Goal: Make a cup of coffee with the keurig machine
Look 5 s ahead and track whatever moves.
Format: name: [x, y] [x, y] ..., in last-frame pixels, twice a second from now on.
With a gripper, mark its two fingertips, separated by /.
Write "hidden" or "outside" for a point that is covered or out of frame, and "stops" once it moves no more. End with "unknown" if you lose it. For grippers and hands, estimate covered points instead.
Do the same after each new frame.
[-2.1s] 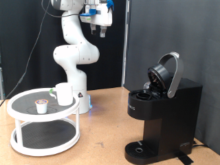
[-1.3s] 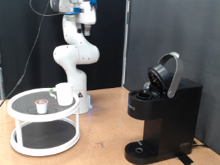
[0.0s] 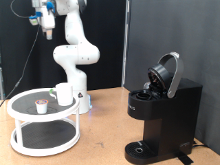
gripper: [46, 36]/[48, 39] [40, 37]/[42, 40] [38, 48]/[39, 51] [34, 61]/[33, 65] [37, 72]/[36, 77] [38, 79]/[39, 84] [39, 86]/[39, 92] [41, 92]/[42, 98] [42, 96]/[43, 102] [41, 99]/[42, 105] [41, 100]/[41, 107]

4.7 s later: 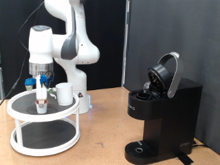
white coffee pod with orange-rimmed top: [42, 106] [42, 106] [41, 106] [41, 103] [41, 97] [47, 88] [59, 76] [74, 69] [96, 56] [113, 52] [128, 49]
gripper: [41, 100]/[41, 106] [41, 101]/[41, 107] [41, 102]/[41, 106] [40, 101]/[40, 104] [40, 92]/[40, 95] [44, 87]/[43, 89] [59, 72]/[60, 74] [70, 68]/[70, 69] [92, 56]/[94, 56] [110, 49]/[114, 48] [124, 48]/[128, 48]

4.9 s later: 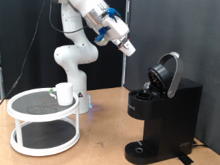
white coffee pod with orange-rimmed top: [127, 48] [129, 54] [135, 65] [138, 77] [141, 87] [142, 91] [143, 93] [144, 93] [144, 92] [143, 92] [144, 95]
gripper: [123, 48]/[126, 47] [124, 51]/[128, 51] [130, 63]/[135, 64] [134, 75]/[139, 77] [137, 85]/[141, 87] [138, 89]/[143, 92] [138, 91]/[144, 94] [138, 90]/[147, 95] [138, 78]/[148, 81] [137, 79]/[146, 84] [138, 84]/[147, 90]

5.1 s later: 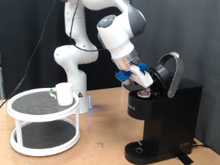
gripper: [138, 85]/[147, 91] [139, 84]/[148, 88] [138, 78]/[147, 82] [138, 60]/[146, 60] [139, 44]/[146, 42] [145, 40]/[153, 37] [162, 38]/[173, 36] [175, 43]/[188, 42] [187, 47]/[200, 46] [190, 48]/[197, 47] [190, 51]/[190, 51]

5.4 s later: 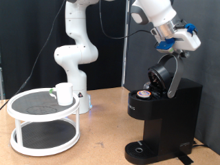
gripper: [185, 56]/[185, 56] [175, 56]/[182, 57] [171, 51]/[182, 50] [174, 45]/[186, 44] [176, 46]/[180, 45] [178, 56]/[178, 56] [179, 55]/[179, 55] [171, 51]/[171, 51] [165, 56]/[165, 56] [169, 48]/[169, 48] [177, 51]/[177, 51]

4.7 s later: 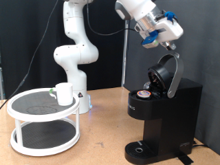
black Keurig lid with silver handle: [166, 75] [166, 75] [166, 75] [165, 75] [162, 75] [158, 77] [154, 82] [152, 88] [151, 91] stops
gripper: [172, 49]/[172, 49] [178, 52]/[178, 52] [179, 52]/[179, 52] [177, 54]/[177, 54] [172, 53]/[172, 53] [160, 54]/[160, 54] [145, 62]/[145, 62] [133, 78]/[133, 78] [128, 89]/[128, 89] [129, 90]/[129, 90] [129, 81]/[129, 81]

